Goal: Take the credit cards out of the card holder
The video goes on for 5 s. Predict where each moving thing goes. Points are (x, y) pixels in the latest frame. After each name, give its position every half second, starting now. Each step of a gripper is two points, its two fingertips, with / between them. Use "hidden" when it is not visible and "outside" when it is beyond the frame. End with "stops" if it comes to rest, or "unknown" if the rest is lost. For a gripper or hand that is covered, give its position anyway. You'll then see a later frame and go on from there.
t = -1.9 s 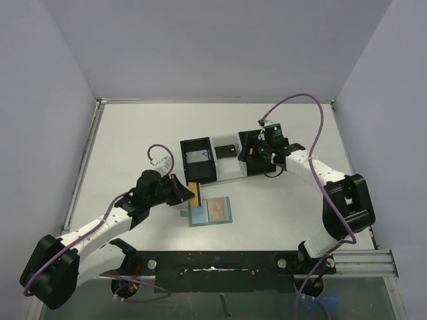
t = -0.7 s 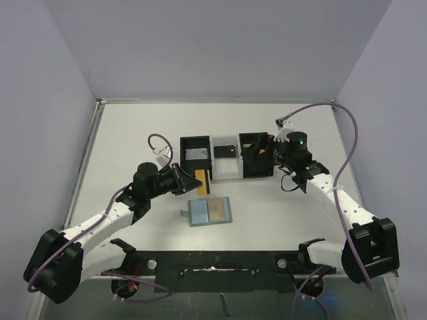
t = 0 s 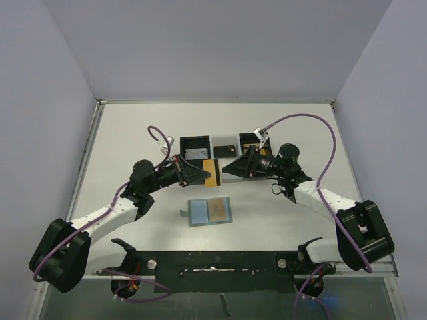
gold credit card with black stripe: (211, 173) (212, 172) (212, 172) (212, 172) (229, 158) (244, 154) (251, 152) (252, 151) hidden hidden hidden
robot's left gripper: (210, 173)/(210, 173) (211, 172)/(211, 172) (211, 173)/(211, 173) (211, 174)/(211, 174) (205, 174)/(209, 174) (196, 175)/(202, 174) (195, 174)/(202, 174) (194, 177)/(202, 177) stops
robot's right gripper: (223, 168)/(225, 167) (217, 171)/(218, 170) (215, 173)/(215, 172) (215, 172)/(215, 172) (229, 161)/(229, 161) (257, 144)/(257, 144) (262, 146)/(262, 146) (257, 149)/(257, 149) (255, 147)/(255, 147) (253, 150)/(254, 146) (253, 152)/(254, 145)

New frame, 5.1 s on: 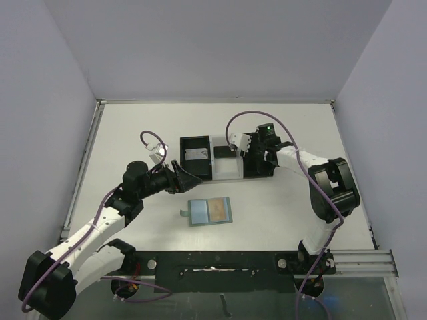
robot's left gripper: (193, 180)/(201, 180) (193, 180)/(201, 180) (193, 181)/(202, 180) (193, 180)/(202, 179) (193, 180)/(202, 180) (193, 181)/(202, 181) (183, 175)/(194, 173) (189, 191)/(199, 189) (193, 203)/(200, 202) (191, 209)/(197, 208) (193, 211)/(196, 211)
robot's right gripper: (253, 152)/(255, 145) (246, 144)/(249, 142) (249, 157)/(250, 157) (252, 160)/(254, 160) (254, 155)/(256, 156) (254, 143)/(269, 144) (264, 151)/(286, 157) (225, 190)/(242, 192) (217, 200)/(227, 201) (215, 202)/(223, 203) (214, 204)/(222, 204)

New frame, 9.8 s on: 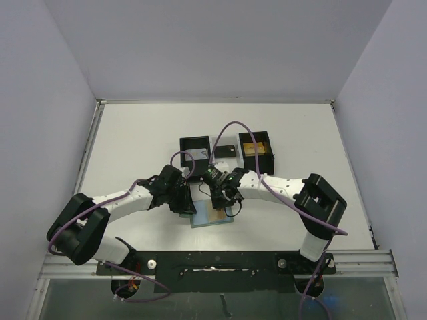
gold credit card with black stripe: (215, 210) (211, 209) (204, 211) stops
robot's left gripper: (194, 212)/(196, 212) (194, 212)/(196, 212) (192, 210)/(194, 209) (191, 203)/(196, 202) (197, 211)/(200, 210) stops
robot's right gripper: (216, 207)/(219, 207) (208, 205)/(212, 204) (197, 207)/(202, 206) (203, 203)/(211, 202) (204, 207)/(211, 207) (205, 207)/(209, 208) (206, 208)/(207, 208) (207, 208)/(207, 208) (211, 208)/(211, 208) (208, 209)/(209, 210) (207, 208)/(207, 208)

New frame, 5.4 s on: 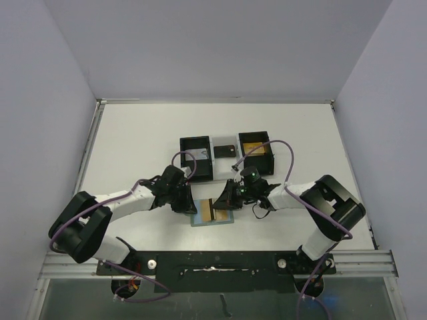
gold credit card with black stripe: (207, 210) (208, 209) (208, 209) (208, 209) (208, 209) (209, 208) (213, 206) (235, 181) (259, 159) (257, 152) (253, 149)
robot's left gripper: (196, 212)/(197, 212) (195, 207)/(198, 207) (200, 211)/(200, 211) (202, 211)/(202, 211) (202, 211)/(202, 211) (203, 211)/(203, 211) (203, 211)/(203, 211) (198, 207)/(202, 207) (195, 198)/(205, 198) (194, 197)/(205, 197) (192, 195)/(205, 195)
robot's right gripper: (213, 206)/(213, 206) (213, 205)/(213, 205) (213, 205)/(213, 205) (211, 203)/(212, 204) (208, 207)/(210, 207) (208, 207)/(208, 207) (213, 204)/(213, 204) (235, 180)/(235, 180) (261, 161)/(261, 161) (270, 153)/(270, 153) (258, 142)/(258, 142)

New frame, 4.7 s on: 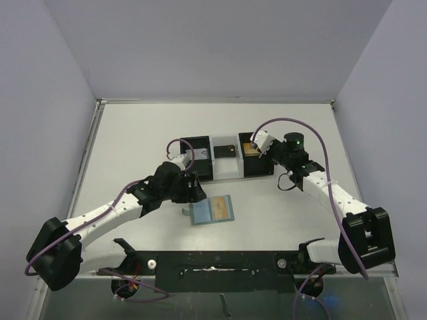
robot's left gripper: (193, 196)/(205, 196) (192, 195)/(205, 195) (191, 196)/(204, 195) (190, 197)/(203, 196) (191, 199)/(204, 199) (192, 200)/(205, 200) (193, 202)/(206, 201) (196, 200)/(208, 199) (200, 195)/(212, 193) (191, 192)/(202, 188) (197, 190)/(205, 186)
robot's right gripper: (265, 147)/(265, 147) (257, 145)/(257, 145) (254, 142)/(255, 141) (254, 147)/(255, 144) (254, 150)/(255, 144) (254, 149)/(255, 143) (255, 148)/(256, 141) (253, 136)/(259, 128) (259, 138)/(280, 137) (242, 157)/(258, 162) (233, 179)/(247, 184)

